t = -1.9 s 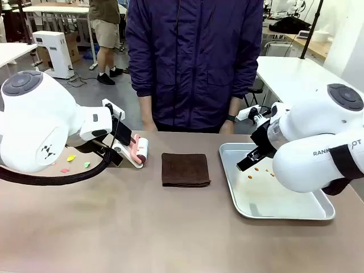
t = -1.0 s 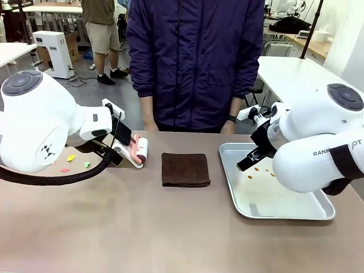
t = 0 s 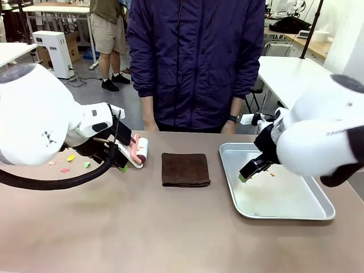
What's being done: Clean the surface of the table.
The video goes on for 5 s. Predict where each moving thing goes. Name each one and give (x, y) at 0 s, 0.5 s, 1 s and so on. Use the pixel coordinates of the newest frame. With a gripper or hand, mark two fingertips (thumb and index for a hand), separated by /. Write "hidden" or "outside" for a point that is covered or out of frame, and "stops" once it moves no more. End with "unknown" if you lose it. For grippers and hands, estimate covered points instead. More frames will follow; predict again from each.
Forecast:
robot's left gripper: (125, 170)/(104, 161) (106, 140)/(83, 146) (0, 83)/outside outside (2, 103)/outside (1, 103)/outside (47, 86)/(31, 108) (102, 104)/(85, 120) (110, 119)/(93, 134) (114, 121)/(98, 136) (115, 120)/(98, 135)
robot's right gripper: (260, 168)/(241, 178) (288, 159)/(270, 154) outside/(357, 120) outside outside outside (332, 124)/(320, 109) (249, 148)/(230, 147) (219, 169)/(196, 162) (211, 173)/(189, 164) (211, 173)/(189, 165)

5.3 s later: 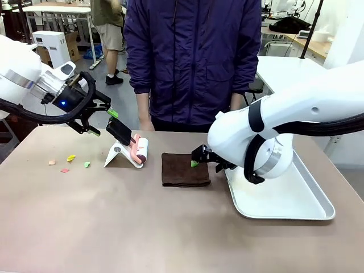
pink lint roller with black handle: (130, 142) (130, 142) (130, 142) (130, 142) (130, 142) (130, 142) (131, 139) (132, 138) (131, 129) (125, 119) (98, 119)
brown cloth: (185, 170) (185, 170) (185, 170) (185, 170) (185, 170) (185, 170) (184, 170) (184, 170) (182, 169) (184, 163) (207, 154)
robot's left gripper: (118, 118)/(102, 134) (124, 120)/(108, 136) (123, 119)/(108, 136) (124, 120)/(108, 136) (124, 126)/(116, 134) (123, 128)/(121, 130) (123, 127)/(120, 131) (124, 126)/(120, 130) (124, 117)/(121, 121) (115, 107)/(112, 112) (87, 101)/(86, 107)
robot's right gripper: (215, 171)/(193, 164) (214, 164)/(192, 159) (209, 165)/(186, 160) (210, 166)/(187, 161) (203, 167)/(193, 165) (202, 167)/(196, 166) (198, 166)/(196, 166) (198, 166)/(196, 166) (193, 166)/(191, 166) (186, 148)/(185, 146) (206, 138)/(205, 136)

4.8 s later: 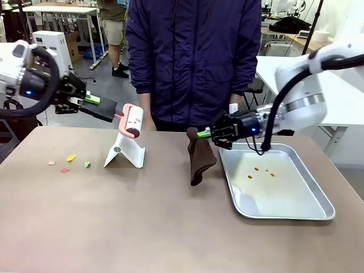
pink lint roller with black handle: (114, 115) (74, 125) (24, 134) (12, 124) (8, 127) (7, 128) (7, 127) (7, 127) (7, 130) (8, 133) (13, 142)
brown cloth: (201, 155) (217, 152) (271, 126) (305, 162) (325, 177) stops
hand on the left: (155, 135)/(150, 143) (155, 135)/(150, 143) (155, 135)/(150, 143) (155, 135)/(150, 143) (156, 135)/(150, 143) (156, 135)/(151, 143) (158, 133)/(152, 139) (124, 97)/(118, 103) (110, 96)/(100, 104) (103, 105)/(88, 117) (102, 107)/(86, 121)
robot's left gripper: (101, 103)/(99, 108) (54, 111)/(53, 117) outside outside outside outside outside outside outside outside outside
robot's right gripper: (197, 139)/(197, 137) (221, 134)/(221, 132) (281, 110)/(281, 107) (308, 134)/(308, 131) (336, 159)/(336, 157) stops

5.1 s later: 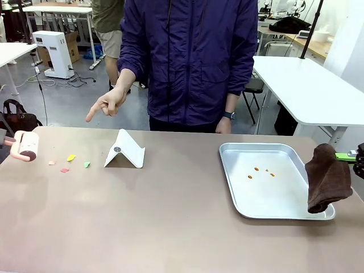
pink lint roller with black handle: (14, 144) (19, 159) (22, 160) (23, 158) (25, 154) (27, 156) (48, 153) (68, 150) (64, 137) (49, 115) (25, 115)
peach paper scrap: (52, 163) (52, 163) (52, 163) (52, 163) (52, 163) (52, 163) hidden (96, 159) (86, 140) (71, 110) hidden
pink paper scrap: (65, 170) (65, 170) (65, 170) (65, 170) (65, 170) (65, 170) hidden (91, 158) (87, 146) (80, 126) hidden
yellow paper scrap: (71, 158) (71, 158) (71, 158) (71, 158) (71, 158) (71, 158) hidden (91, 147) (86, 133) (79, 109) (45, 109)
hand on the left: (102, 107)/(86, 121) (102, 107)/(86, 120) (103, 106)/(88, 120) (101, 106)/(86, 121) (122, 115)/(120, 125) (115, 113)/(108, 123) (132, 123)/(126, 131) (142, 132)/(136, 138) (141, 134)/(136, 141) (142, 134)/(137, 142) (155, 135)/(150, 142)
hand on the right: (217, 136)/(221, 144) (217, 136)/(221, 144) (216, 136)/(220, 143) (213, 135)/(218, 142) (207, 134)/(212, 142) (201, 134)/(207, 142) (203, 134)/(208, 141) (207, 134)/(213, 141) (211, 135)/(216, 143) (212, 137)/(217, 145) (220, 139)/(225, 146)
robot's left gripper: outside outside outside outside (1, 141)/outside (6, 144)/(2, 149) (32, 142)/(29, 147) (55, 141)/(52, 145) (66, 136)/(63, 140) (33, 104)/(33, 110) outside

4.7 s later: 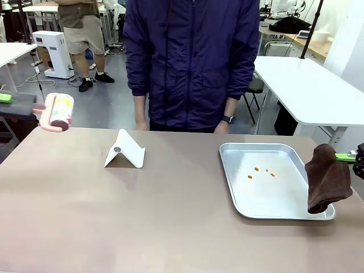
pink lint roller with black handle: (37, 110) (17, 119) (1, 126) stops
brown cloth: (328, 178) (327, 179) (327, 179) (327, 179) (327, 179) (315, 175) (295, 168) (293, 171) (283, 175) (272, 177) (262, 180)
yellow paper scrap: (68, 102) (30, 114) (1, 123) stops
hand on the left: (147, 134)/(142, 142) (160, 135)/(155, 143) (169, 136)/(164, 143) (166, 136)/(161, 143) (165, 136)/(160, 144) stops
hand on the right: (215, 138)/(220, 146) (224, 139)/(228, 147) (230, 140)/(234, 147) (227, 139)/(231, 146) stops
robot's left gripper: (10, 100)/(12, 106) outside outside stops
robot's right gripper: (334, 161)/(335, 158) (334, 161)/(335, 158) (334, 161)/(335, 158) (334, 161)/(335, 158) (334, 161)/(335, 158) (326, 159)/(326, 157) (298, 153)/(297, 151) (293, 154)/(292, 153) (275, 162)/(274, 161) (263, 166)/(262, 165) (246, 171)/(245, 169)

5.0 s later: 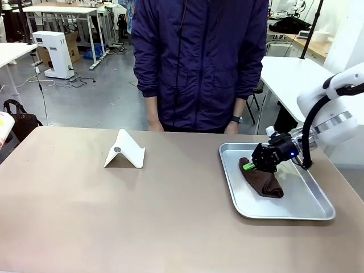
pink lint roller with black handle: (2, 126) (2, 126) (2, 126) (2, 126) (2, 126) (2, 126) (2, 126) (2, 126) (2, 126) (3, 129) (45, 120)
brown cloth: (262, 180) (265, 187) (271, 185) (272, 169) (282, 151) (297, 148) (305, 152) (306, 152) (306, 152) (302, 149) (235, 138)
pink paper scrap: hidden hidden hidden hidden hidden hidden hidden hidden hidden (2, 143) (76, 137)
yellow paper scrap: (1, 122) (1, 122) (1, 122) (1, 122) (1, 122) (1, 122) (1, 122) (1, 122) (1, 122) (3, 121) (77, 116)
robot's left gripper: outside outside outside outside outside outside outside outside outside outside (5, 105)/(6, 113)
robot's right gripper: (246, 171)/(245, 169) (244, 184)/(243, 183) (260, 181)/(258, 180) (267, 155)/(267, 154) (281, 133)/(282, 131) (313, 128)/(315, 125) (314, 133)/(315, 130) (314, 133)/(315, 130) (314, 133)/(315, 130) (311, 131)/(313, 129) (240, 117)/(240, 114)

